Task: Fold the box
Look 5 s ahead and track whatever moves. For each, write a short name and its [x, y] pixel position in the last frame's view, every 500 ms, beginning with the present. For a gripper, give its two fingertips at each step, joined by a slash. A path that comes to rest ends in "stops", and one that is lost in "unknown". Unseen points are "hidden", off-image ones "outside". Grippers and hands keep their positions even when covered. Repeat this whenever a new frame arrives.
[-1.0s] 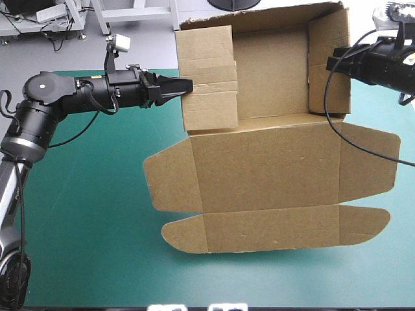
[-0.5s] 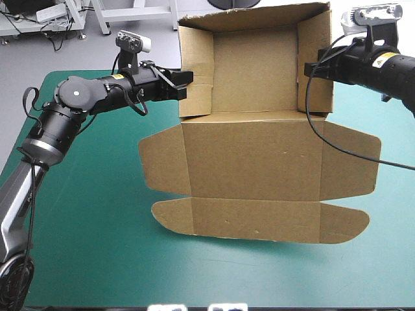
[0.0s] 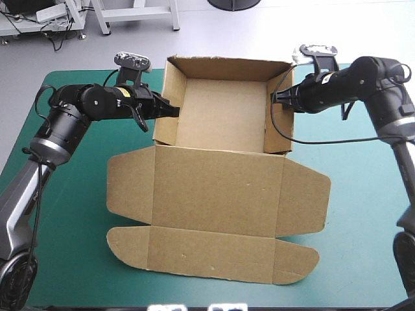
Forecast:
brown cardboard box: [219, 175] [217, 195] [216, 207] [216, 207] [218, 205] [218, 205] [218, 205] [219, 206] [232, 210] [266, 195] [359, 181]
left gripper: [180, 111]/[177, 114] [184, 126]/[180, 129] [188, 139]/[180, 144] [190, 137]/[179, 146] [186, 121]/[176, 128] [178, 96]/[170, 96] [150, 87]/[134, 76] [127, 140]/[104, 121] [80, 200]/[62, 164] [62, 265]/[45, 216] [58, 268]/[40, 220]
right gripper: [272, 98]/[279, 100] [262, 113]/[271, 120] [255, 124]/[266, 134] [255, 127]/[265, 136] [256, 116]/[266, 123] [258, 97]/[268, 104] [258, 110]/[268, 122] [254, 118]/[264, 132] [251, 120]/[264, 134] [277, 115]/[295, 128] outside

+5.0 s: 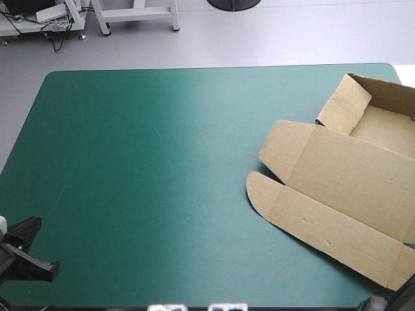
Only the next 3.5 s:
left gripper: [58, 268]/[40, 220] [58, 268]/[40, 220] [58, 268]/[40, 219] [58, 271]/[40, 218] [60, 271]/[41, 219] [72, 285]/[56, 233] [86, 302]/[74, 249] [94, 310]/[84, 258]
right gripper: outside outside outside outside [357, 185]/[380, 167] [351, 222]/[375, 210] [345, 265]/[369, 262] [342, 290]/[365, 290]

